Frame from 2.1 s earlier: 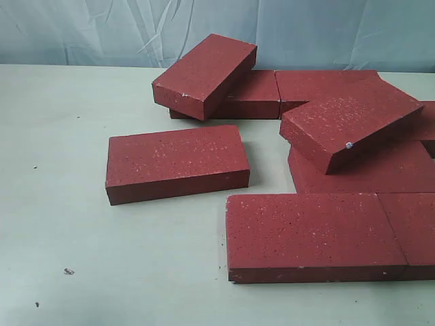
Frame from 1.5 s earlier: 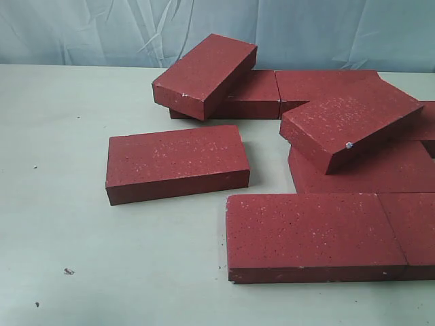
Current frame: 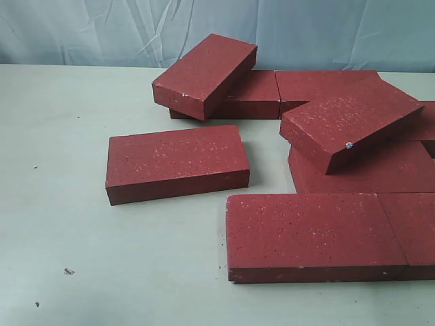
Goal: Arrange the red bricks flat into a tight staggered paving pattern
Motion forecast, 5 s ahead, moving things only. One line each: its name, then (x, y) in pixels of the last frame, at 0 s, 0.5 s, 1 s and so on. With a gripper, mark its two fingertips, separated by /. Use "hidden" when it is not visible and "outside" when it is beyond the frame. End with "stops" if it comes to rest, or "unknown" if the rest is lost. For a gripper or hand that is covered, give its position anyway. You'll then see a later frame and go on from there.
red brick with white chip: (351, 124) (351, 124) (351, 124) (351, 124) (351, 124) (351, 124) (351, 124) (347, 125) (339, 127) (287, 133) (223, 140)
speckled red brick: (177, 164) (177, 164) (177, 164) (177, 164) (177, 164) (177, 164) (177, 164) (177, 164) (177, 164) (175, 165) (161, 167)
robot's right gripper: outside outside outside outside (420, 106)/(420, 106) (381, 102)/(381, 102) (399, 84)/(399, 84) outside (413, 104)/(413, 104) (359, 112)/(359, 112) (293, 118)/(293, 118)

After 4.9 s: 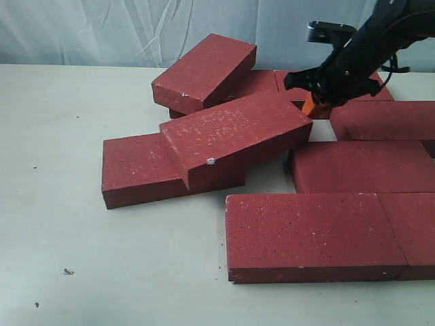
red brick with white chip: (236, 139) (170, 147) (128, 156) (128, 156) (128, 156) (128, 156) (107, 171) (103, 174) (103, 174) (97, 151) (95, 146)
speckled red brick: (173, 166) (112, 173) (81, 175) (81, 175) (81, 175) (81, 175) (71, 177) (69, 177) (69, 177) (54, 185) (53, 186)
robot's right gripper: (305, 115)/(305, 115) (244, 131)/(244, 131) (209, 147)/(209, 147) (209, 123)/(209, 123) (190, 94)/(190, 94) (166, 96)/(166, 96) (150, 135)/(150, 135) (101, 141)/(101, 141) (70, 198)/(70, 198) (128, 167)/(128, 167) (144, 136)/(144, 136)

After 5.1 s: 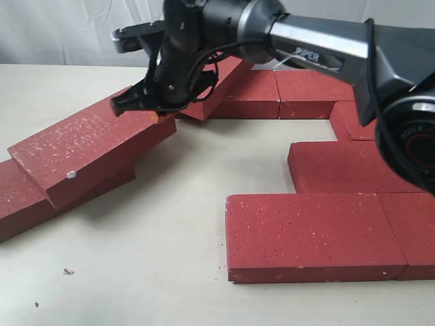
red brick with white chip: (94, 145) (94, 145) (94, 145) (94, 148) (98, 152) (106, 158) (115, 163) (126, 171) (137, 179) (141, 183) (141, 183)
speckled red brick: (52, 187) (52, 187) (52, 187) (44, 187) (38, 185) (34, 183) (29, 181) (39, 171) (51, 165) (57, 177) (57, 177)
robot's right gripper: (154, 122)/(154, 122) (187, 116)/(187, 116) (162, 113)/(162, 113) (204, 161)/(204, 161) (140, 108)/(140, 108) (186, 159)/(186, 159) (116, 82)/(116, 82) (94, 114)/(94, 114) (126, 144)/(126, 144) (119, 125)/(119, 125) (43, 152)/(43, 152)

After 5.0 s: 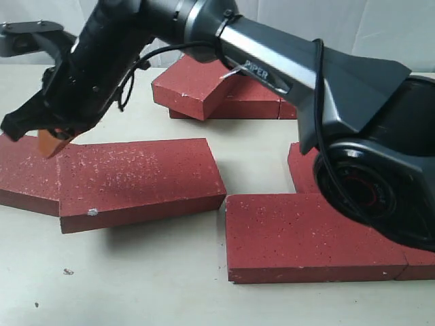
red brick with white chip: (141, 183) (145, 179) (165, 169) (185, 159) (192, 154) (180, 156) (173, 157) (173, 157) (129, 185) (119, 192) (118, 192)
speckled red brick: (57, 177) (56, 175) (54, 182) (52, 189) (51, 189) (51, 176) (52, 169) stops
robot's right gripper: (43, 152)/(43, 152) (51, 198)/(51, 198) (100, 162)/(100, 162) (76, 191)/(76, 191) (96, 220)/(96, 220) (56, 218)/(56, 218) (30, 162)/(30, 162) (141, 110)/(141, 110) (75, 161)/(75, 161) (80, 132)/(80, 132) (118, 164)/(118, 164)

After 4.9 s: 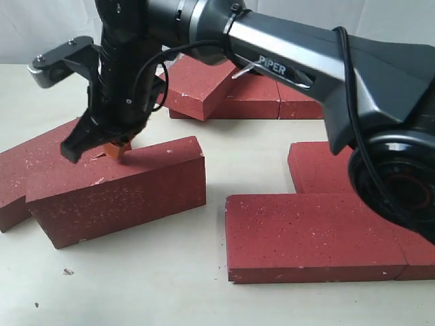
red brick with white chip: (119, 191) (117, 197) (114, 203) (112, 209) (122, 196) (133, 183) (142, 173) (151, 164) (162, 156) (174, 149) (182, 145)
smooth red brick: (205, 76) (205, 76) (205, 76) (205, 76) (205, 76) (205, 76) (205, 74) (206, 72) (207, 70) stops
robot's right gripper: (108, 153)/(108, 153) (127, 168)/(127, 168) (127, 159)/(127, 159) (96, 151)/(96, 151) (121, 254)/(121, 254) (150, 199)/(150, 199) (22, 214)/(22, 214) (63, 220)/(63, 220) (95, 174)/(95, 174) (116, 127)/(116, 127) (83, 141)/(83, 141)

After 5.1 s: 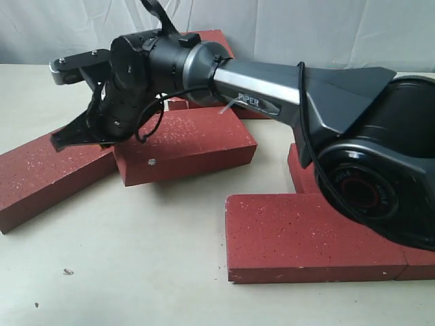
red brick with white chip: (182, 145) (205, 146) (205, 146) (205, 146) (206, 144) (209, 134) (209, 132) stops
robot's right gripper: (99, 145)/(99, 145) (153, 119)/(153, 119) (160, 144)/(160, 144) (172, 185)/(172, 185) (163, 184)/(163, 184) (159, 162)/(159, 162) (184, 177)/(184, 177) (207, 166)/(207, 166) (184, 155)/(184, 155) (178, 132)/(178, 132) (240, 100)/(240, 100)

